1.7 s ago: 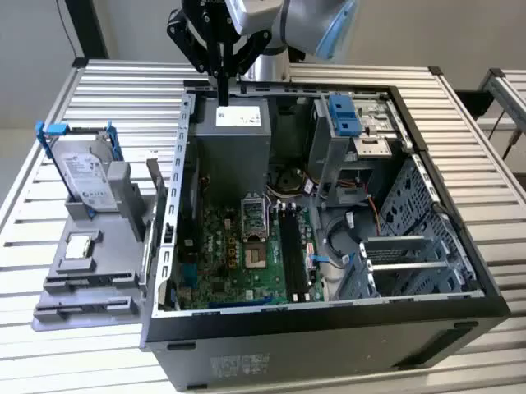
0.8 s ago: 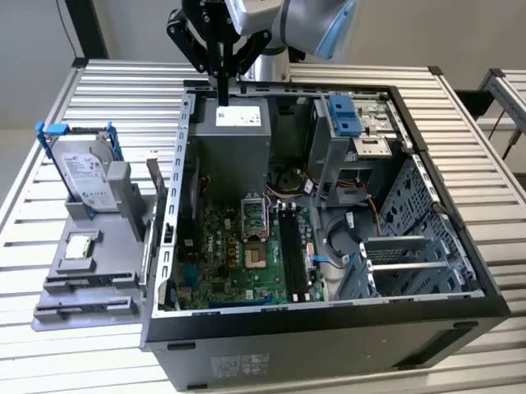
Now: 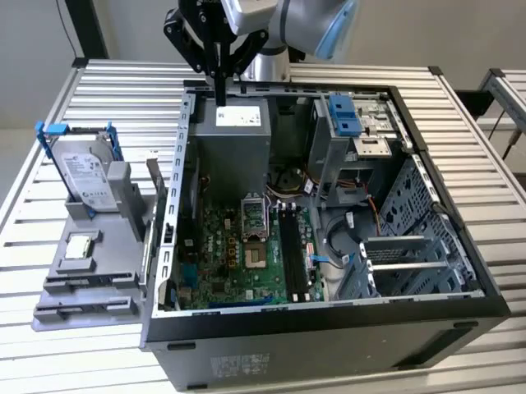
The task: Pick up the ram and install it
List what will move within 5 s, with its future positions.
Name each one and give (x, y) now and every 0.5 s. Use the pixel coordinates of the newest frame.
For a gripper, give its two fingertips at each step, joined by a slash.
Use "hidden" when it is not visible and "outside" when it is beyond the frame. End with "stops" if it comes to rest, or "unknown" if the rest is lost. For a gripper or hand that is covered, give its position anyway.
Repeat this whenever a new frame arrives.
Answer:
black two-finger gripper: (219, 105)/(224, 105) (213, 105)/(218, 105) (205, 105)/(210, 105) (195, 105)/(200, 105) (186, 106)/(192, 106) (177, 106)/(183, 106) (168, 106)/(174, 106) (159, 106)/(165, 106) (150, 106)/(156, 106) (141, 106)/(147, 106) (134, 106)/(139, 106)

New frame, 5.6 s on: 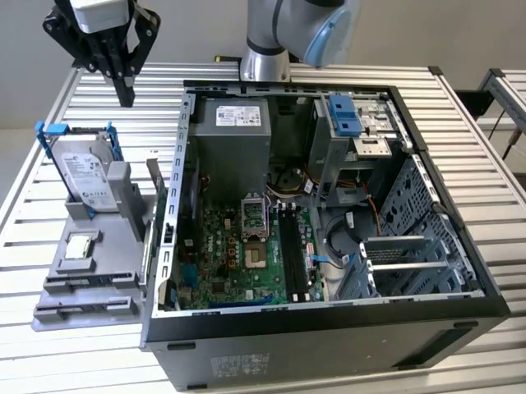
black two-finger gripper: (124, 106)/(130, 106) (111, 106)/(117, 106) (97, 107)/(103, 107) (83, 107)/(89, 107) (69, 107)/(74, 107) (61, 107)/(67, 107) (56, 108)/(61, 108) (51, 114)/(57, 114) (46, 120)/(52, 120) (41, 126)/(47, 126) (35, 137)/(41, 137)

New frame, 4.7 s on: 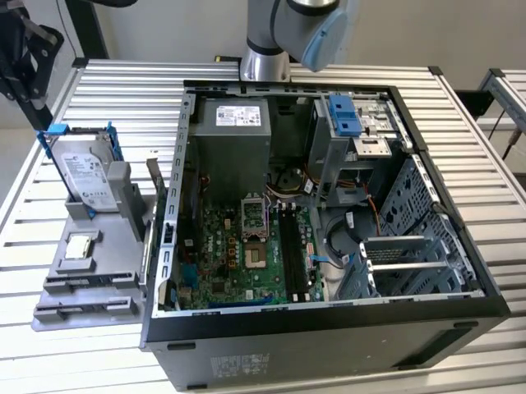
black two-finger gripper: (39, 130)/(44, 130) (33, 143)/(39, 143) (26, 157)/(33, 157) (19, 172)/(25, 172) (14, 182)/(21, 182) (10, 192)/(16, 192) (5, 202)/(12, 202) (1, 212)/(7, 212) stops

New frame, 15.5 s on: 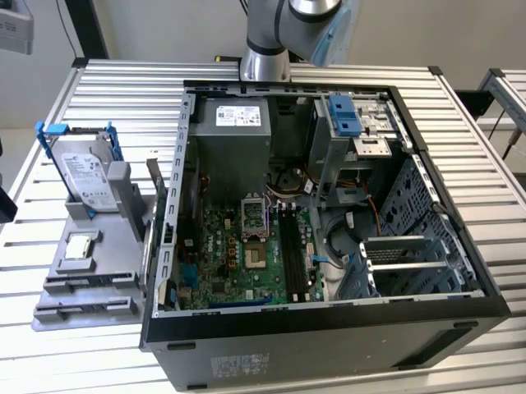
black two-finger gripper: (7, 220)/(12, 212) (6, 223)/(12, 210) (5, 229)/(13, 205) (2, 238)/(16, 195) (0, 244)/(17, 189) (0, 245)/(20, 192) (3, 252)/(25, 198) (7, 257)/(30, 203) (12, 262)/(34, 209) (17, 267)/(38, 215) (20, 270)/(40, 218)

